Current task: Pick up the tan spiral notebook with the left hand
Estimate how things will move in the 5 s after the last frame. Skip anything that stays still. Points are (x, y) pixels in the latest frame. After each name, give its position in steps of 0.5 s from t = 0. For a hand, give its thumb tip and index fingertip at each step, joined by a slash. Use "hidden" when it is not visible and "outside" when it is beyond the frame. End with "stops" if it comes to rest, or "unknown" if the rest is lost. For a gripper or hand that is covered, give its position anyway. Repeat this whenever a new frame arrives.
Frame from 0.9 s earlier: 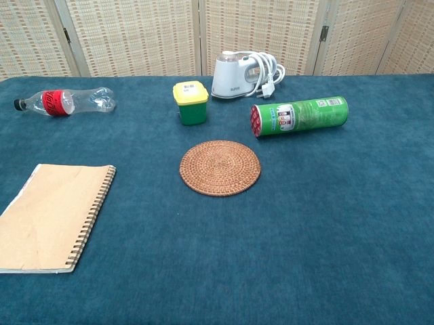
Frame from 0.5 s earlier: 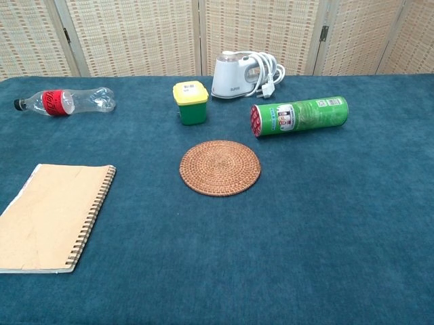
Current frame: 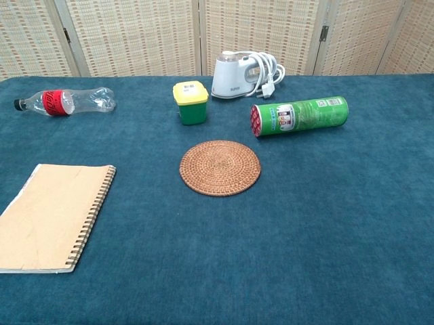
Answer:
tan spiral notebook: (49, 216) (49, 216) (49, 216) (55, 216) (69, 213) (85, 209) (112, 199) (133, 196) (119, 199) (93, 208) (92, 217)
left robot hand: outside outside (0, 210)/(19, 151) (5, 223)/(43, 164) (20, 224)/(59, 167) (39, 220)/(75, 165) (68, 202)/(98, 157) (96, 191)/(131, 154) (88, 185)/(119, 162) (76, 175)/(98, 170) (71, 161)/(91, 155)

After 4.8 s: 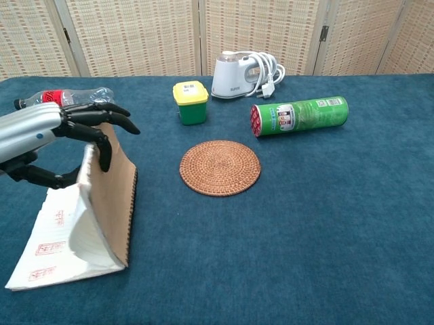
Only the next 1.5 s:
tan spiral notebook: (85, 216) (103, 218) (122, 220) (133, 221)
left robot hand: (84, 171)/(104, 171) (52, 145)/(71, 130) (19, 120)/(37, 90) (0, 105)/(17, 65)

